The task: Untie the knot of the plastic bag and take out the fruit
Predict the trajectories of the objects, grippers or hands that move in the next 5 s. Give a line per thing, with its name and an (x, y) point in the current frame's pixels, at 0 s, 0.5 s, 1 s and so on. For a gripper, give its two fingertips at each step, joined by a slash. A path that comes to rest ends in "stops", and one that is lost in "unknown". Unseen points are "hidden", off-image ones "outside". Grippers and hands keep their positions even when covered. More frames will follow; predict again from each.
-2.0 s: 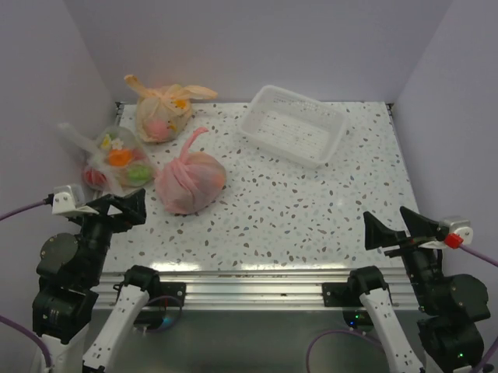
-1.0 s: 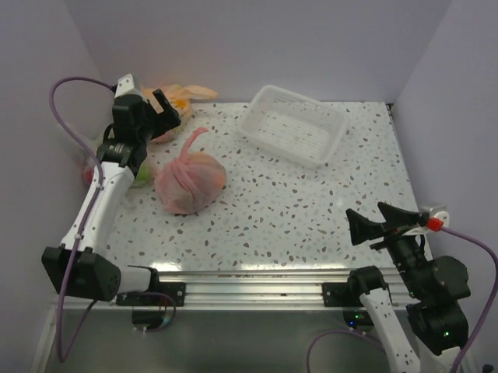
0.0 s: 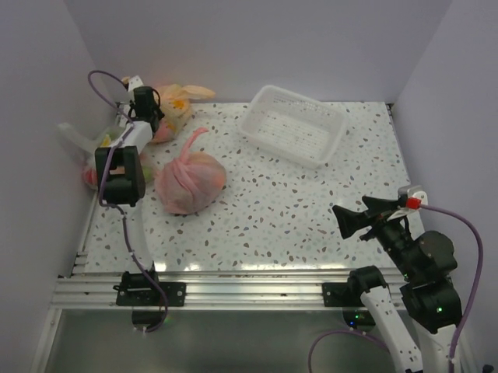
pale orange plastic bag: (164, 113) (177, 103) (231, 84) (284, 166) (278, 210) (275, 215) (274, 217) (269, 220) stops
robot's left gripper: (150, 115)/(155, 112) (157, 85)/(157, 85) (207, 53)/(207, 53) (291, 144)/(291, 144) (264, 214)/(266, 215) (239, 203)/(256, 209) (254, 216)/(272, 220) (249, 228)/(255, 229) (246, 227)/(246, 227) stops
robot's right gripper: (334, 204)/(362, 195) (336, 206)/(364, 196) (347, 211)/(376, 199) (351, 213)/(381, 201) (334, 217)/(361, 208) (308, 201)/(332, 199) (282, 200)/(299, 197) (279, 208)/(285, 208) (292, 201)/(292, 201) (271, 200)/(281, 201) (271, 206)/(271, 206)

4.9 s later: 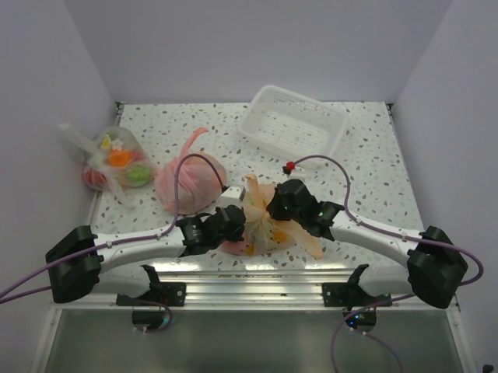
pale orange plastic bag: (265, 220) (271, 213) (265, 203) (261, 207) (259, 210) (259, 214) (259, 215) (259, 217) (260, 217) (263, 217) (267, 213)
robot's left gripper: (243, 226)/(243, 226) (223, 212)/(223, 212) (215, 194)/(215, 194) (219, 200)/(219, 200) (219, 204)/(219, 204) (217, 207)/(217, 207) (208, 216)/(208, 216) (199, 214)/(218, 214) (238, 205)/(266, 207) (247, 221)/(273, 225) (224, 211)/(233, 211)
robot's right gripper: (269, 207)/(269, 207) (310, 188)/(311, 188) (303, 187)/(314, 186) (269, 210)/(284, 190) (270, 209)/(279, 189) (281, 208)/(281, 207) (305, 184)/(305, 183) (302, 189)/(303, 189) (298, 188)/(298, 188) (300, 193)/(300, 193) (315, 189)/(315, 189)

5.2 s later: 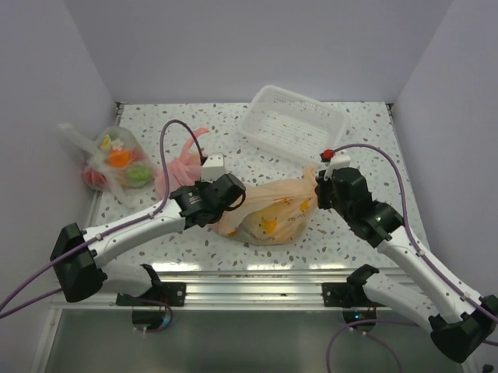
pale orange plastic bag: (269, 211) (259, 208) (271, 186) (274, 196) (274, 197) (274, 197) (275, 197) (275, 197) (275, 197) (275, 202) (275, 204)
yellow banana bunch: hidden hidden hidden (289, 198) (289, 198) (289, 198) (289, 198) (289, 198) (289, 198) (283, 201) (280, 207)
robot's left gripper: (214, 197)/(216, 197) (217, 166)/(217, 166) (216, 164)/(216, 164) (214, 182)/(217, 183) (219, 159)/(249, 163) (233, 181)/(261, 192) (245, 187)/(269, 204) (264, 184)/(283, 206) (259, 199)/(272, 218) (255, 242)/(255, 242) (255, 257)/(262, 267)
robot's right gripper: (317, 188)/(317, 188) (318, 185)/(319, 185) (322, 165)/(322, 165) (317, 187)/(328, 184) (291, 180)/(315, 161) (275, 195)/(292, 175) (281, 183)/(281, 183) (278, 178)/(278, 178) (276, 177)/(276, 177) (273, 162)/(273, 162) (267, 164)/(287, 158)

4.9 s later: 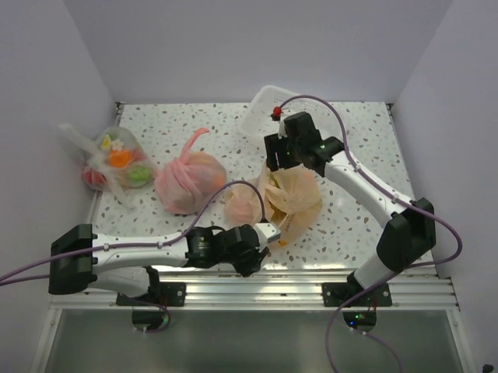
pale orange plastic bag: (275, 204) (275, 204) (277, 207) (277, 203) (278, 201) (278, 201) (277, 211) (275, 216) (274, 216) (273, 213) (272, 212)
robot's left gripper: (255, 263)/(259, 268) (248, 224)/(274, 236) (237, 211)/(265, 216) (227, 199)/(227, 199) (226, 205)/(226, 205) (233, 206)/(233, 206) (234, 209)/(234, 209) (236, 221)/(236, 221) stops
robot's right gripper: (268, 164)/(284, 159) (279, 171)/(305, 163) (283, 199)/(304, 194) (323, 203)/(323, 203) (316, 190)/(331, 190) (284, 187)/(300, 180) (270, 258)/(283, 247) (260, 233)/(272, 222) (284, 193)/(294, 190) (278, 185)/(299, 178) (315, 213)/(317, 212)

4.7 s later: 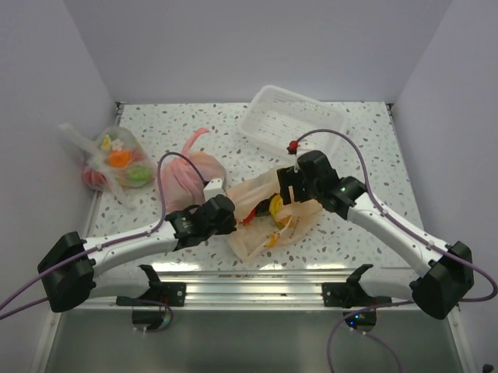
robot's right gripper: (282, 193)/(303, 186) (319, 217)/(322, 217) (289, 205)/(306, 200) (288, 215)/(295, 213) (323, 217)/(329, 219) (315, 212)/(334, 215) (291, 202)/(317, 197) (269, 218)/(290, 208) (278, 211)/(303, 203) (280, 203)/(305, 197) (289, 212)/(311, 208)

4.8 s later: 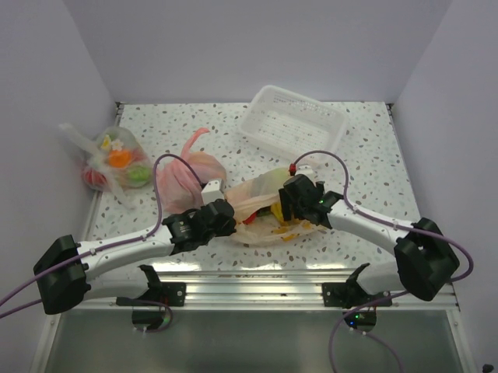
orange fruit with green leaf: (294, 211) (285, 210) (277, 209) (275, 204) (282, 155) (294, 152) (306, 149) stops
robot's right gripper: (289, 211)/(313, 207) (283, 210)/(304, 205) (269, 209)/(287, 201) (266, 214)/(283, 205) (277, 152)/(299, 145) (294, 139)/(318, 140) (293, 132)/(320, 132) (278, 186)/(302, 179) (266, 224)/(285, 217) (266, 220)/(282, 216) (273, 222)/(276, 221)

